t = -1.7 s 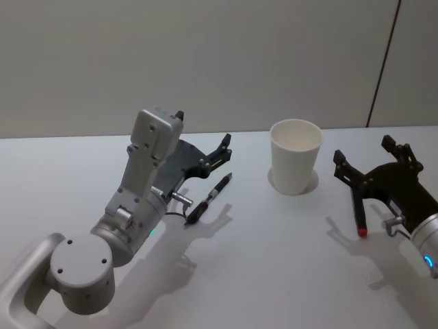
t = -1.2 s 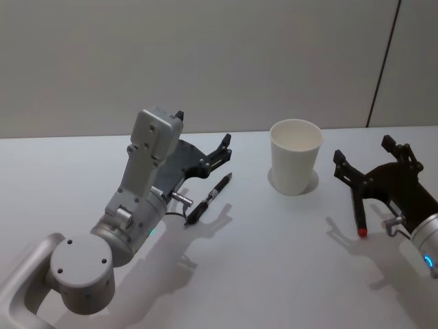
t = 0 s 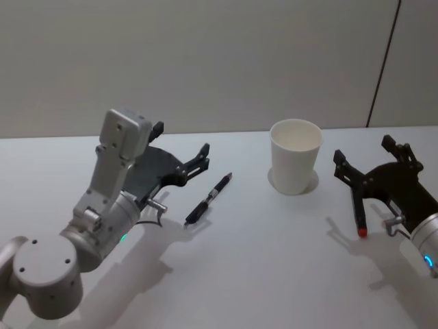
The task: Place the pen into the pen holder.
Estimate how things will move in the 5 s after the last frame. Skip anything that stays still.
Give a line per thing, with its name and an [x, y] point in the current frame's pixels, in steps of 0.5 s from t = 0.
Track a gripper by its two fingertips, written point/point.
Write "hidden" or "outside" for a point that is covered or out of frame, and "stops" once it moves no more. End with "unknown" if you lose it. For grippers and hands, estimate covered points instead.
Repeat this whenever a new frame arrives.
robot's left gripper: [160, 128]/[203, 150] [158, 138]/[198, 163] [173, 153]/[209, 182] [181, 167]/[215, 195] [183, 176]/[216, 202] [183, 178]/[216, 203] [183, 179]/[215, 204] [183, 183]/[215, 207] [183, 186]/[216, 208] [183, 192]/[217, 211] [187, 196]/[222, 214]

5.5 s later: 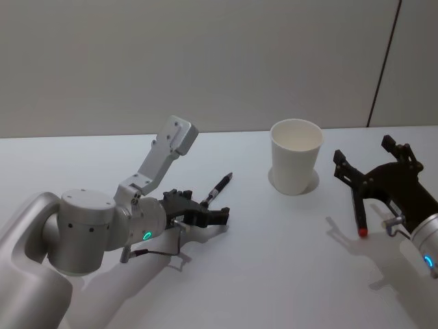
black retractable pen: [208, 199] [208, 199] [208, 199] [212, 200] [214, 199] [204, 175] [200, 157] [204, 151] [223, 153] [249, 154] [266, 153]
robot's left gripper: [189, 197]/[224, 214] [190, 197]/[225, 214] [197, 200]/[219, 211] [203, 204]/[210, 207] [204, 204]/[209, 207] [195, 181]/[201, 183] [178, 151]/[184, 153] [186, 151]/[191, 154] [213, 160]/[218, 164] [237, 160]/[242, 164] [256, 159]/[261, 163]

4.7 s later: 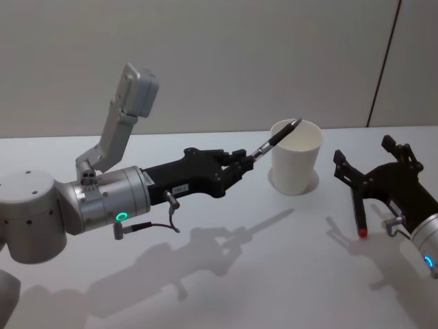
black retractable pen: [259, 153] [271, 154] [277, 155] [279, 156] [279, 156] [279, 156] [279, 156] [279, 156] [279, 156] [282, 156] [283, 156]
robot's left gripper: [247, 158]/[252, 163] [260, 160]/[265, 164] [263, 160]/[268, 165] stops
robot's right gripper: [337, 152]/[383, 137] [337, 152]/[383, 137] [333, 150]/[378, 136] [326, 146]/[367, 136] [323, 142]/[356, 140] [315, 130]/[338, 139] [299, 123]/[317, 137] [290, 122]/[309, 137] [290, 124]/[302, 133] [295, 129]/[298, 132] [296, 129]/[298, 132]

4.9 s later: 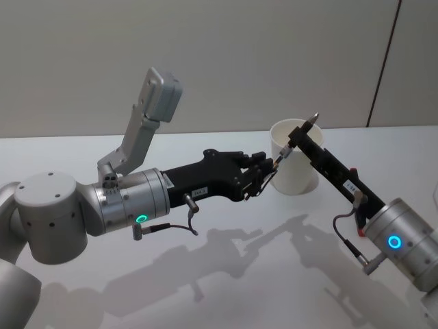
black retractable pen: [283, 156] [283, 156] [283, 156] [295, 150] [325, 141] [337, 114] [328, 106] [314, 105] [300, 103] [295, 118] [294, 138]
robot's left gripper: [264, 161]/[269, 165] [262, 156]/[276, 169] [256, 150]/[283, 176] stops
robot's right gripper: [296, 130]/[298, 132] [296, 129]/[298, 132] [296, 129]/[298, 132] [306, 126]/[309, 127] [342, 114]/[347, 115] [349, 86]/[354, 86] [333, 71]/[340, 69] [313, 75]/[319, 72] [295, 82]/[302, 79] [282, 86]/[300, 78] [271, 91]/[308, 76]

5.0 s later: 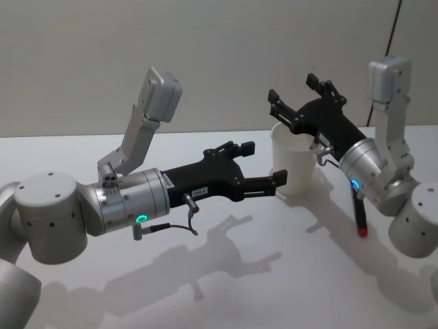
black retractable pen: [294, 138] [283, 140] [307, 145] [293, 145] stops
robot's left gripper: [254, 149]/[284, 177] [254, 149]/[284, 177] [251, 148]/[282, 176] [233, 140]/[268, 167] [212, 130]/[251, 155] [191, 120]/[233, 143] [182, 116]/[226, 138] stops
robot's right gripper: [271, 91]/[308, 76] [275, 86]/[317, 69] [286, 86]/[329, 70] [307, 112]/[351, 97] [329, 140]/[374, 125] [337, 152]/[384, 137] [337, 152]/[383, 137] [337, 152]/[383, 137] [337, 152]/[383, 137] [337, 152]/[383, 137] [340, 153]/[386, 140]

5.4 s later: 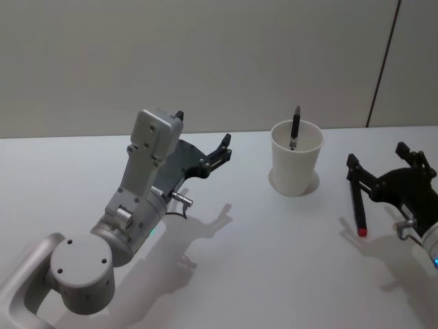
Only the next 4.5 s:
robot's right gripper: [351, 157]/[399, 145] [362, 162]/[410, 154] [361, 162]/[408, 158] [359, 165]/[406, 164] [359, 163]/[407, 162] [356, 169]/[402, 168] [348, 176]/[393, 175] [344, 182]/[389, 182] [340, 185]/[385, 185] [335, 187]/[379, 187]

